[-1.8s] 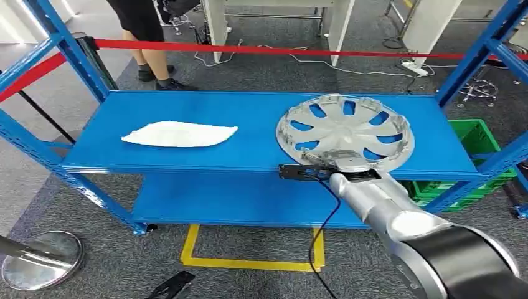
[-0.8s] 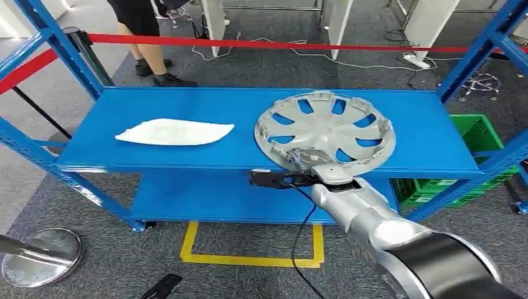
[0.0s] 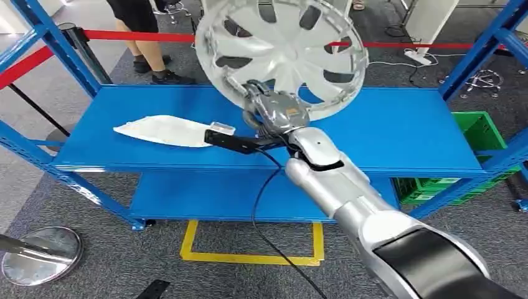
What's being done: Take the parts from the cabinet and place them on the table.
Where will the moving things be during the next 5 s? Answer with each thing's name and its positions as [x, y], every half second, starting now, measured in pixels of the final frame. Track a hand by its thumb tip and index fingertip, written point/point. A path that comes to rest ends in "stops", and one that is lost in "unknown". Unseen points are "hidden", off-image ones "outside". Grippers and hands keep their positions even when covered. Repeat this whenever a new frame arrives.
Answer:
gray plastic hubcap: [282, 51] [282, 25] [287, 23] [291, 21] [292, 19] [291, 19] [289, 18] [290, 19] [292, 23] [295, 26] [302, 26]
right five-fingered robot hand: [246, 109]/[246, 84] [240, 98]/[243, 65] [244, 102]/[249, 68] [248, 105]/[254, 71] [249, 107]/[255, 73] [248, 107]/[254, 73] [246, 106]/[251, 72] [247, 107]/[253, 74] [250, 110]/[256, 77] [253, 111]/[260, 78] [257, 108]/[268, 74]

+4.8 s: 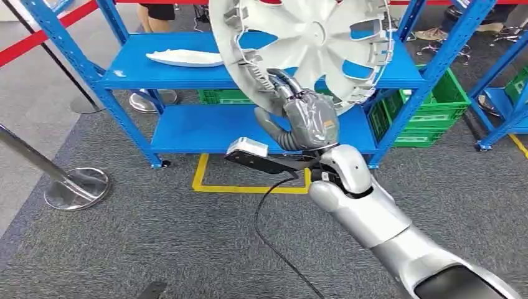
gray plastic hubcap: [301, 26] [304, 26] [307, 26] [319, 27] [327, 27] [331, 28] [337, 28] [342, 29] [344, 29] stops
right five-fingered robot hand: [257, 108]/[267, 74] [258, 108]/[269, 74] [260, 108]/[271, 73] [268, 105]/[280, 72] [274, 104]/[286, 71] [276, 104]/[289, 70] [281, 105]/[294, 71] [284, 105]/[298, 71] [287, 104]/[301, 71] [289, 105]/[303, 72] [291, 106]/[306, 73]

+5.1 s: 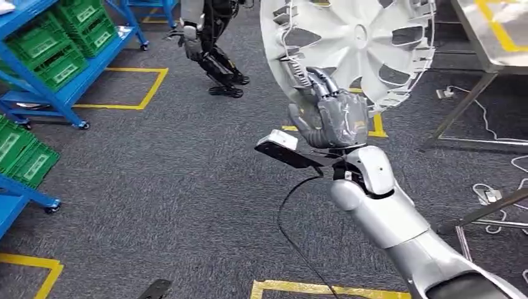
gray plastic hubcap: [347, 31] [349, 33] [351, 34] [353, 36] [365, 34] [378, 33] [391, 35] [402, 35] [404, 36] [404, 36] [411, 34]
right five-fingered robot hand: [291, 106]/[306, 73] [293, 106]/[308, 74] [294, 107]/[310, 75] [295, 107]/[312, 76] [304, 105]/[322, 74] [313, 104]/[331, 72] [320, 104]/[340, 72] [329, 104]/[350, 73] [330, 104]/[351, 72] [330, 103]/[350, 72] [334, 103]/[356, 72]

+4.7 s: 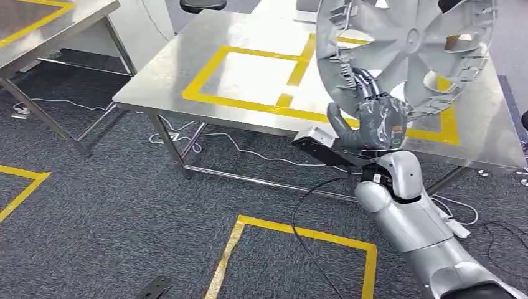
gray plastic hubcap: [406, 36] [415, 33] [421, 32] [421, 33] [420, 37] [414, 44] [407, 50] [399, 52] [391, 54] [360, 53] [302, 61]
right five-fingered robot hand: [332, 104]/[353, 73] [336, 103]/[358, 72] [339, 102]/[361, 71] [339, 103]/[361, 72] [339, 107]/[360, 75] [336, 112]/[356, 81] [334, 114]/[351, 84] [333, 111]/[345, 83] [332, 108]/[340, 82] [312, 107]/[313, 82] [264, 114]/[258, 84]

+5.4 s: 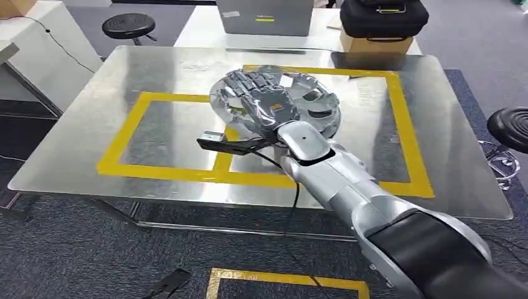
gray plastic hubcap: [276, 106] [282, 115] [273, 113] [264, 112] [260, 106] [264, 95] [269, 80] [273, 71] [270, 67] [270, 66] [274, 65]
right five-fingered robot hand: [233, 126]/[225, 85] [230, 136]/[218, 78] [223, 135]/[218, 79] [215, 133]/[218, 80] [209, 131]/[218, 80] [205, 128]/[215, 81] [200, 127]/[214, 82] [205, 134]/[217, 88] [247, 177]/[261, 141] [295, 232]/[313, 208] [334, 281]/[356, 268]

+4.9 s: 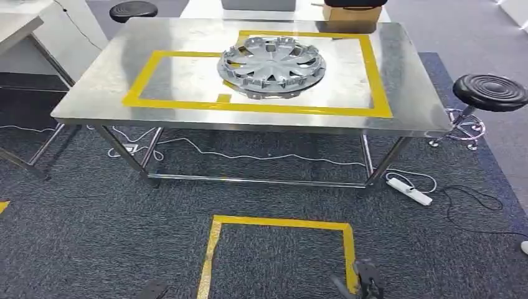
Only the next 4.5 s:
gray plastic hubcap: [271, 64] [284, 68] [304, 65] [364, 73] [422, 84] [459, 93] hidden hidden hidden hidden
right five-fingered robot hand: [332, 277]/[356, 263] [340, 297]/[356, 288] outside outside outside outside outside outside outside outside

